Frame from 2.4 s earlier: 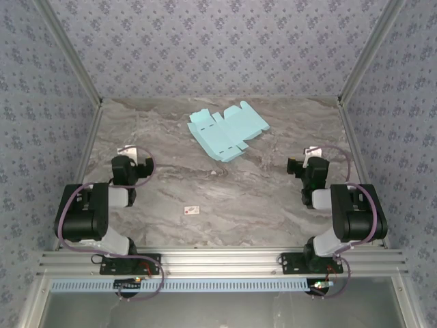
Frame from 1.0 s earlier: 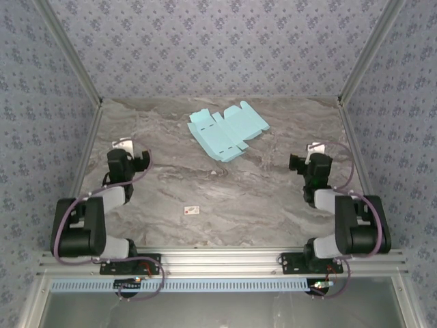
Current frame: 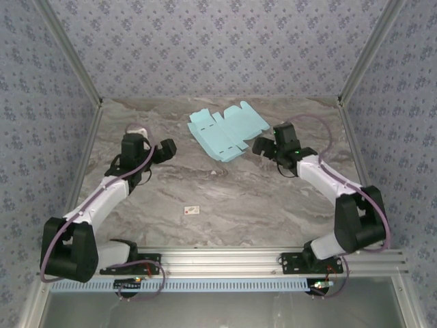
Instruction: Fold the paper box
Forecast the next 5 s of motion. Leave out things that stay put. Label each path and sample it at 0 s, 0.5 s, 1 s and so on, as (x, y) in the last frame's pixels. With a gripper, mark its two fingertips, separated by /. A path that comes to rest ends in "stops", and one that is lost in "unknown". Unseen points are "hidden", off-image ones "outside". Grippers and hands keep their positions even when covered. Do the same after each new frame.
light blue flat paper box: (227, 131) (227, 131) (227, 131) (221, 131) (217, 130) (208, 135) (200, 141) (198, 147) (204, 143) (211, 132) (217, 122)
robot's left gripper: (151, 151)/(171, 144) (157, 156)/(178, 150) (158, 158)/(179, 152) (161, 159)/(181, 153) (160, 149)/(181, 144) (163, 97)/(186, 112) (166, 100)/(179, 124) (180, 105)/(184, 114) (182, 115)/(182, 115) (173, 114)/(173, 114) (177, 109)/(177, 109)
robot's right gripper: (258, 146)/(279, 153) (240, 150)/(253, 157) (238, 148)/(245, 154) (242, 151)/(243, 152) (250, 143)/(250, 143) (243, 133)/(244, 133) (239, 136)/(239, 136) (239, 138)/(239, 138) (241, 130)/(248, 121) (262, 121)/(277, 113) (249, 123)/(261, 117)

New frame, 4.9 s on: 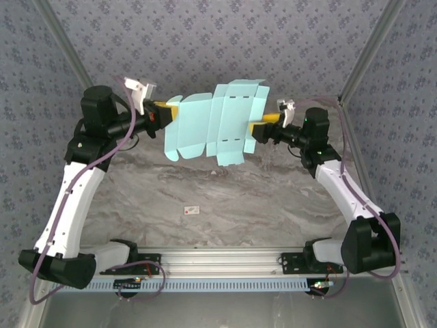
light blue flat paper box: (216, 122) (217, 120) (220, 126) (219, 139) (218, 151) (218, 163) (222, 165) (224, 166) (224, 166) (229, 167) (234, 168)
robot's left gripper: (176, 108)/(176, 108) (178, 108)/(178, 108) (170, 116)/(182, 120) (175, 121)/(192, 137) (195, 122)/(204, 140) (203, 139)/(204, 140) (208, 138)/(208, 139) (209, 136)/(209, 136) (211, 136)/(211, 136) (212, 140)/(212, 140) (210, 139)/(214, 139)
robot's right gripper: (250, 125)/(262, 118) (254, 114)/(257, 113) (260, 121)/(260, 121) (255, 133)/(255, 132) (246, 147)/(246, 147) (246, 148)/(246, 148) (249, 141)/(250, 141) (248, 137)/(249, 137) (248, 137)/(248, 137) (250, 141)/(251, 141) (252, 154)/(253, 154)

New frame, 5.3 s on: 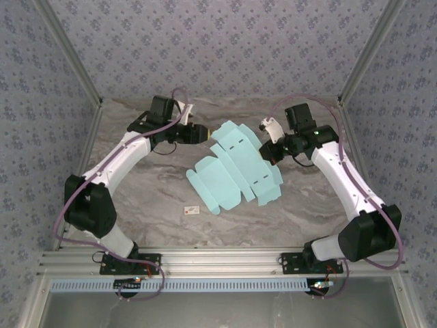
light blue flat paper box: (237, 169) (240, 169) (240, 172) (242, 173) (244, 173) (243, 175) (241, 176) (239, 178) stops
robot's left gripper: (201, 136)/(209, 136) (214, 153)/(222, 156) (238, 170)/(245, 173) (241, 171)/(248, 173) (243, 173)/(250, 175) (244, 172)/(250, 174) (244, 170)/(249, 173) (243, 170)/(249, 172) (241, 170)/(248, 172) (237, 168)/(244, 169) (230, 168)/(238, 169)
robot's right gripper: (260, 153)/(260, 153) (262, 151)/(263, 151) (265, 153)/(265, 153) (264, 156)/(265, 155) (264, 157)/(264, 157) (265, 156)/(265, 156) (251, 159)/(251, 159) (250, 159)/(251, 159) (248, 159)/(248, 159) (252, 154)/(253, 154) (251, 152)/(252, 152)

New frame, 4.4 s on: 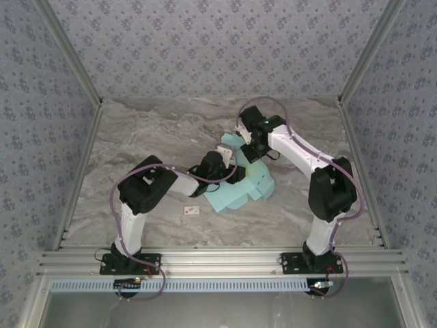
robot's left gripper: (238, 168)/(245, 170) (233, 168)/(240, 169) (218, 167)/(226, 168) (208, 158)/(218, 163) (204, 151)/(214, 157) (207, 153)/(213, 156) (214, 157)/(217, 158) (215, 161)/(220, 164) (213, 163)/(217, 165) (217, 163)/(217, 163) (224, 168)/(224, 169)
robot's right gripper: (253, 155)/(254, 155) (252, 152)/(252, 151) (256, 146)/(256, 146) (252, 146)/(253, 146) (248, 150)/(249, 150) (247, 151)/(248, 151) (248, 149)/(249, 149) (250, 150)/(250, 150) (248, 151)/(248, 151) (248, 151)/(248, 151) (248, 156)/(249, 156)

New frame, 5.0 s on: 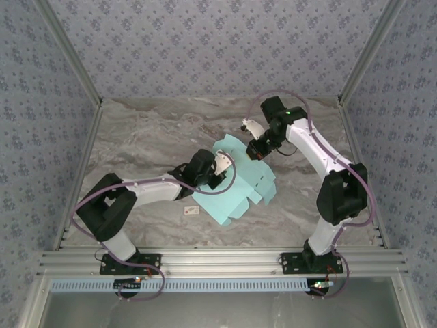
light blue flat paper box: (234, 179) (230, 176) (227, 172) (223, 169) (224, 170) (224, 172) (227, 171) (230, 171) (235, 172) (239, 172) (242, 172)
robot's left gripper: (224, 168)/(224, 169) (224, 164)/(228, 169) (213, 140)/(219, 147) (212, 130)/(218, 134) (219, 133)/(221, 134) (228, 140)/(230, 144) (229, 141)/(233, 146) (208, 141)/(216, 147) (178, 147)/(190, 147) (175, 154)/(187, 153) (184, 150)/(195, 150)
robot's right gripper: (248, 156)/(249, 156) (249, 154)/(249, 154) (245, 148)/(245, 148) (242, 149)/(242, 149) (240, 150)/(240, 150) (241, 149)/(242, 149) (242, 150)/(242, 150) (249, 147)/(249, 147) (247, 142)/(247, 142) (244, 146)/(245, 146) (244, 144)/(244, 144)

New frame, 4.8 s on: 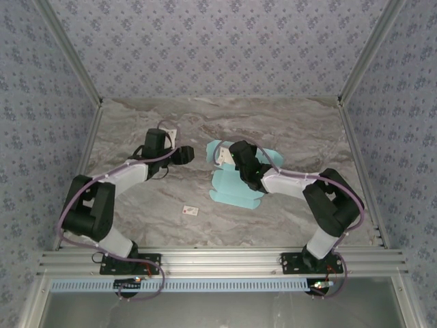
robot's left gripper: (180, 153)/(192, 152) (186, 153)/(196, 152) (191, 148)/(201, 149) (195, 147)/(204, 148) (207, 147)/(214, 149) (213, 154)/(218, 157) (218, 156)/(222, 159) (221, 154)/(225, 156) (221, 153)/(225, 156) (219, 149)/(224, 154) (221, 143)/(223, 145)

